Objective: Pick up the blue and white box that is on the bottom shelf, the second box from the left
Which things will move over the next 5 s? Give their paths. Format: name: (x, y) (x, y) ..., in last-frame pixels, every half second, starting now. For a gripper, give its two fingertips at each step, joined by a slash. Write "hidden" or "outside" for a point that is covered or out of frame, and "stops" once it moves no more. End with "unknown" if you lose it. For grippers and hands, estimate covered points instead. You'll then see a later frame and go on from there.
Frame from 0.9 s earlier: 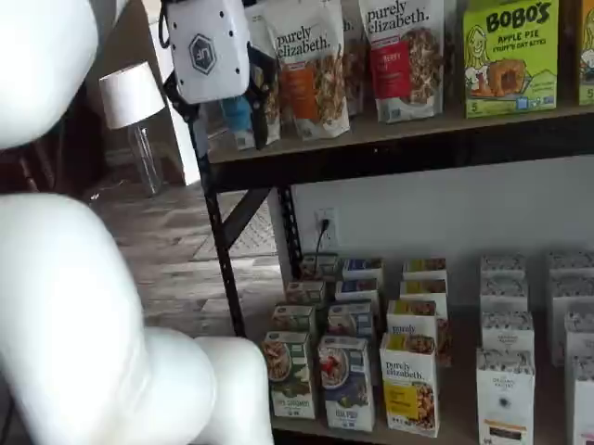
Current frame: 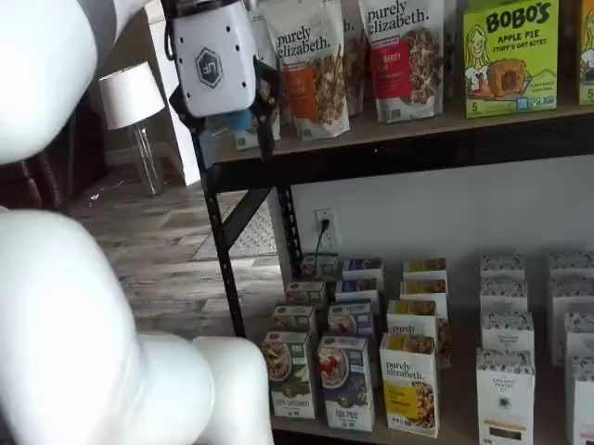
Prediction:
gripper: (211, 159)/(265, 152) (228, 184)/(280, 178) (238, 211)/(287, 207) (240, 239)/(287, 238) (246, 265)/(292, 266) (253, 284)/(297, 286) (258, 299)/(301, 301) (260, 309)/(302, 310) (260, 318)/(300, 318) (269, 317)/(308, 317) (272, 325)/(310, 327)

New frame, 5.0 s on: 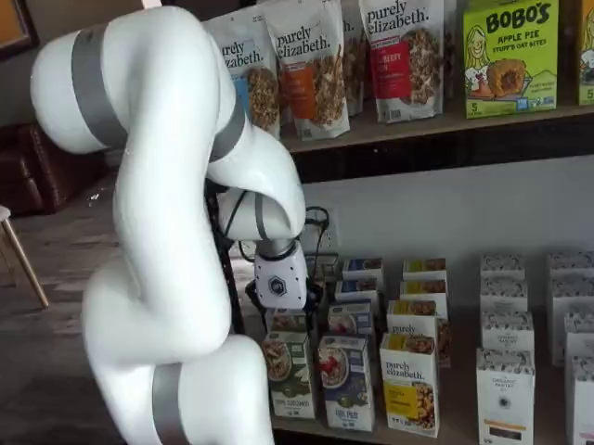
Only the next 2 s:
gripper: (272, 325)/(310, 327) (276, 335)/(312, 336) (282, 341)/(317, 342) (294, 339)/(328, 338) (304, 336)/(338, 335)

